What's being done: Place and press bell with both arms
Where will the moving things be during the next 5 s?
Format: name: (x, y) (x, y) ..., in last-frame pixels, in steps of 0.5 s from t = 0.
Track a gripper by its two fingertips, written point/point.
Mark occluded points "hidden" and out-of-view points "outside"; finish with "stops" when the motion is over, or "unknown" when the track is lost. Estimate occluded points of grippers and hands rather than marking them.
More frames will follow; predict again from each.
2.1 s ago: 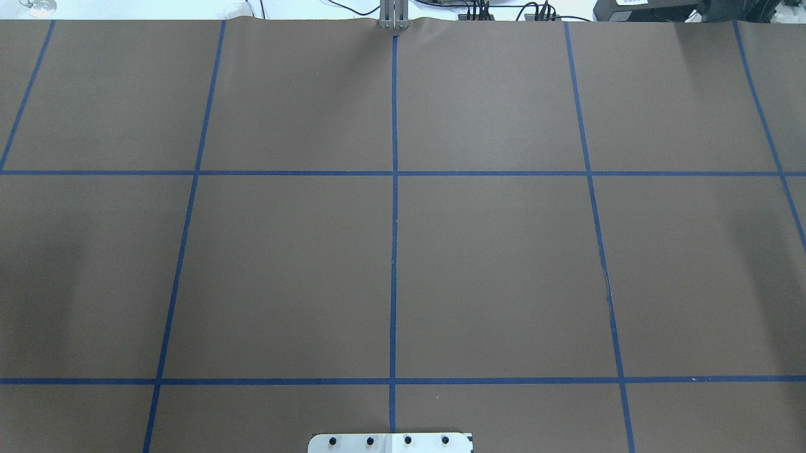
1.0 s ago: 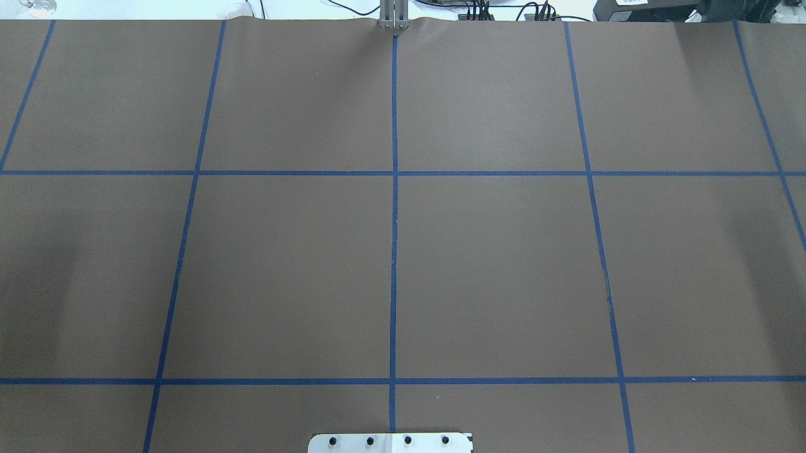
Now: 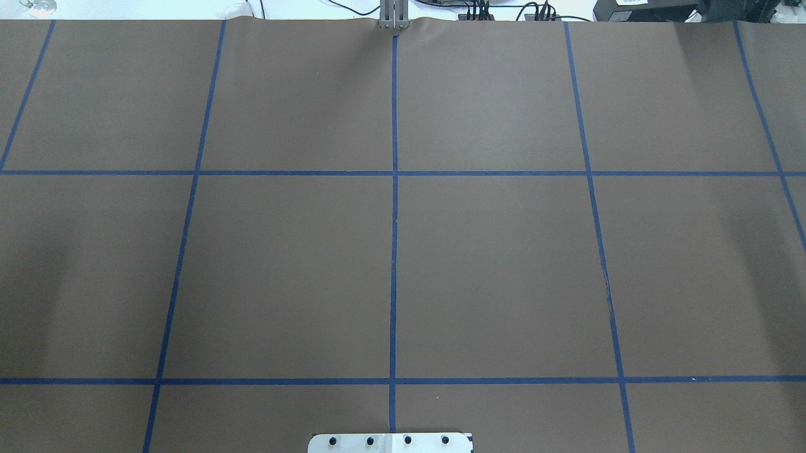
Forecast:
light blue bell: hidden hidden hidden hidden hidden hidden hidden (30, 272) (112, 224) (215, 179) (317, 189)
robot's left gripper: outside outside outside outside outside outside outside (16, 281)/(41, 293) (95, 208)/(123, 219) (204, 175)/(235, 183) (316, 191)/(349, 194)

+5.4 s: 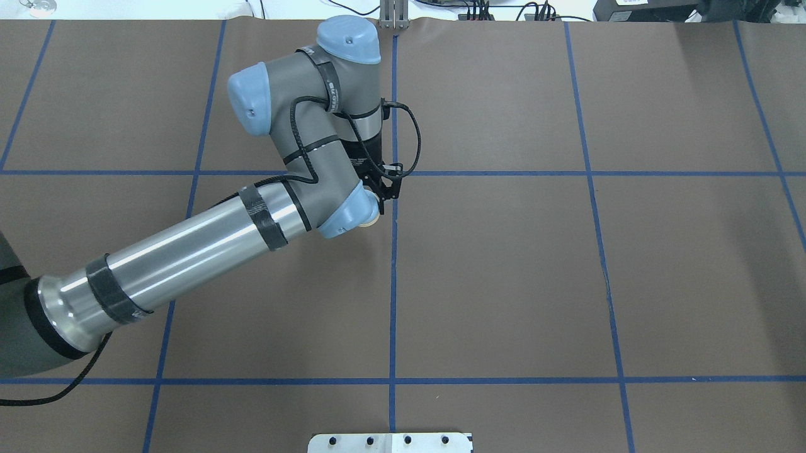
light blue bell: (363, 209) hidden hidden hidden (393, 237) stops
robot's left gripper: (359, 219)/(393, 220) (374, 233)/(407, 234) (376, 236)/(410, 237) (373, 231)/(417, 233) (362, 190)/(409, 191) (300, 167)/(345, 173) (165, 157)/(206, 172) outside/(29, 159) outside outside outside
robot's right gripper: outside outside outside outside outside outside outside (792, 157)/outside (711, 152)/(757, 151) (581, 159)/(630, 163) (452, 181)/(501, 188)

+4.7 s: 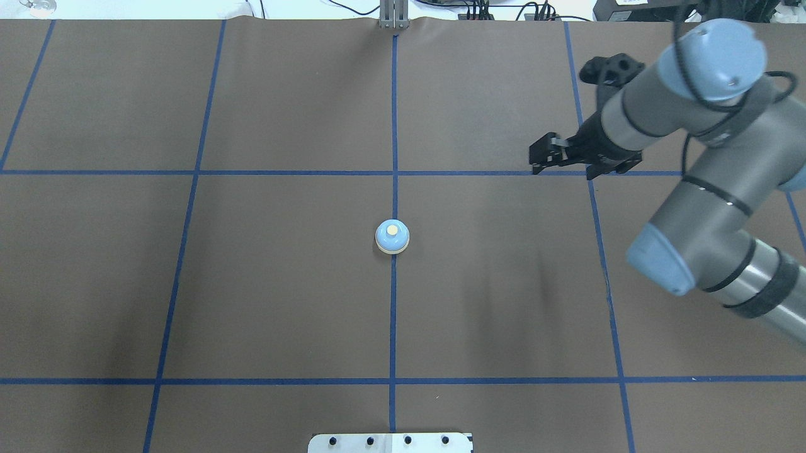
robot's right gripper: (531, 169)/(581, 174) (419, 183)/(465, 191) (402, 206)/(415, 209) (397, 234)/(397, 234) (398, 238)/(398, 238) (393, 234)/(393, 234) (392, 234)/(392, 234) (395, 235)/(395, 235) (393, 230)/(393, 230) (409, 193)/(410, 193) (482, 135)/(521, 141)

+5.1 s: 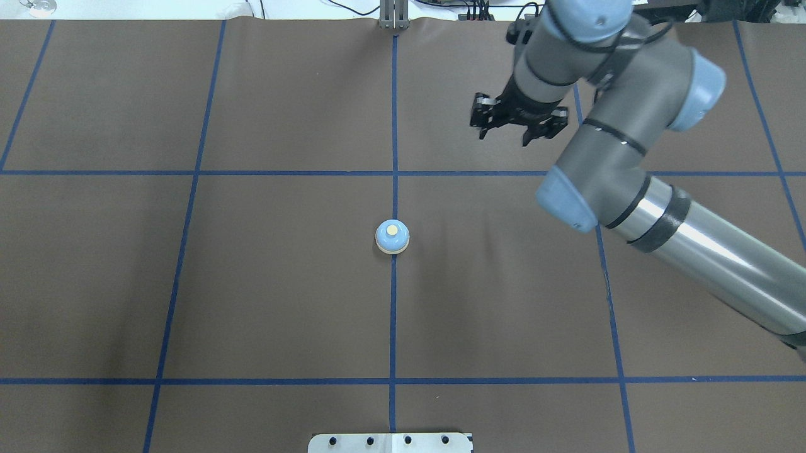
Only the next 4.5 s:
robot's right gripper: (504, 125)/(548, 130) (659, 99)/(708, 92) outside outside outside stops

